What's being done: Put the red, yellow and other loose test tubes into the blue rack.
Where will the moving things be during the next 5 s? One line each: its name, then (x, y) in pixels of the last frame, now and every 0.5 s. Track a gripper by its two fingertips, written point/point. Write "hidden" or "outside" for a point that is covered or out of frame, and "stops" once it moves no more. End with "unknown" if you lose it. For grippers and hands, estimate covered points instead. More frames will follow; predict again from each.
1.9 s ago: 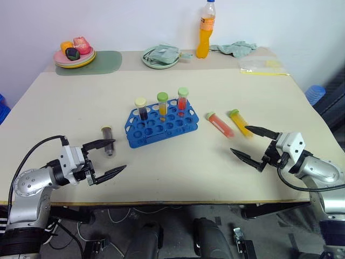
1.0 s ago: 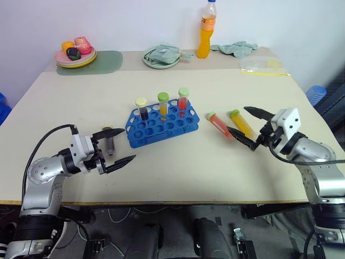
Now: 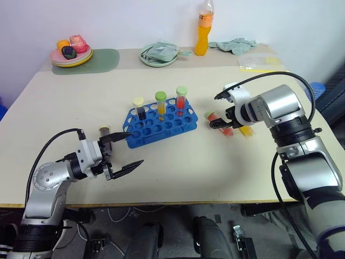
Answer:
red liquid test tube: (219, 125) (219, 124) (211, 99) (191, 88) (180, 96) (179, 101) (179, 103) (179, 104) (180, 110) (183, 113) (183, 113)
yellow liquid test tube: (240, 123) (240, 123) (240, 123) (237, 122) (235, 122) (233, 121) (232, 121) (232, 121) (232, 121) stops
dark liquid test tube: (106, 141) (106, 141) (106, 141) (103, 143) (101, 143) (99, 144) (98, 145) (99, 145) stops
left gripper: (133, 134)/(144, 160) (132, 137)/(144, 163) (130, 137)/(144, 163) (128, 128)/(141, 155) (126, 126)/(139, 152) (125, 126)/(138, 152) (125, 126)/(138, 153) (125, 126)/(138, 153) (125, 126)/(139, 153) (128, 127)/(141, 154) (132, 129)/(146, 155)
right gripper: (209, 125)/(226, 112) (213, 131)/(227, 118) (208, 107)/(218, 101) (185, 96)/(197, 93) (173, 103)/(185, 100) (173, 107)/(184, 105) (173, 109)/(184, 106) (173, 109)/(184, 107) (171, 114)/(186, 108) (181, 120)/(201, 110) (208, 123)/(225, 111)

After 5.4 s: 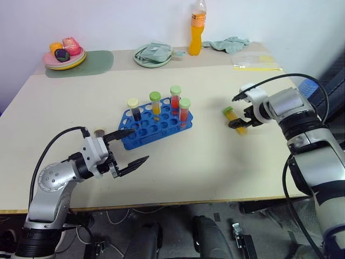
yellow liquid test tube: (236, 121) (233, 115) (213, 97) (181, 102) (160, 110) (158, 113) (155, 111) (160, 120) stops
left gripper: (136, 130)/(149, 156) (135, 131)/(149, 156) (132, 131)/(147, 156) (126, 131)/(140, 155) (121, 132)/(136, 156) (121, 132)/(135, 156) (121, 132)/(135, 156) (121, 133)/(135, 156) (111, 132)/(118, 147) (101, 132)/(100, 138) (104, 135)/(96, 136)
right gripper: (229, 125)/(244, 111) (231, 123)/(243, 112) (211, 107)/(221, 102) (176, 111)/(187, 104) (155, 118)/(166, 111) (153, 120)/(163, 115) (151, 119)/(162, 114) (147, 126)/(166, 111) (155, 134)/(169, 112) (163, 142)/(171, 112) (166, 148)/(173, 115)

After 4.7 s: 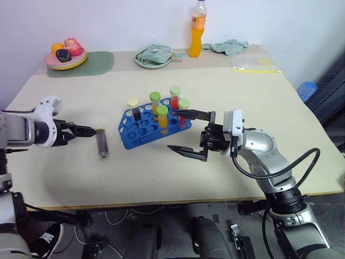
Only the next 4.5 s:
dark liquid test tube: (102, 143) (101, 143) (102, 143) (88, 112) (128, 112) (147, 118) (145, 120) (143, 124) (142, 127) (142, 127)
left gripper: (96, 132)/(93, 134) (108, 137)/(99, 138) (108, 142)/(98, 144) (93, 113)/(90, 118) (124, 110)/(133, 119) (143, 115)/(151, 122) (141, 118)/(150, 124) (139, 122)/(150, 125) (122, 125)/(142, 140) (126, 130)/(137, 153)
right gripper: (167, 146)/(172, 112) (165, 149)/(173, 117) (165, 150)/(172, 117) (170, 148)/(179, 116) (180, 149)/(188, 119) (183, 147)/(192, 118) (184, 146)/(194, 117) (184, 145)/(194, 115) (187, 146)/(196, 119) (204, 145)/(214, 121)

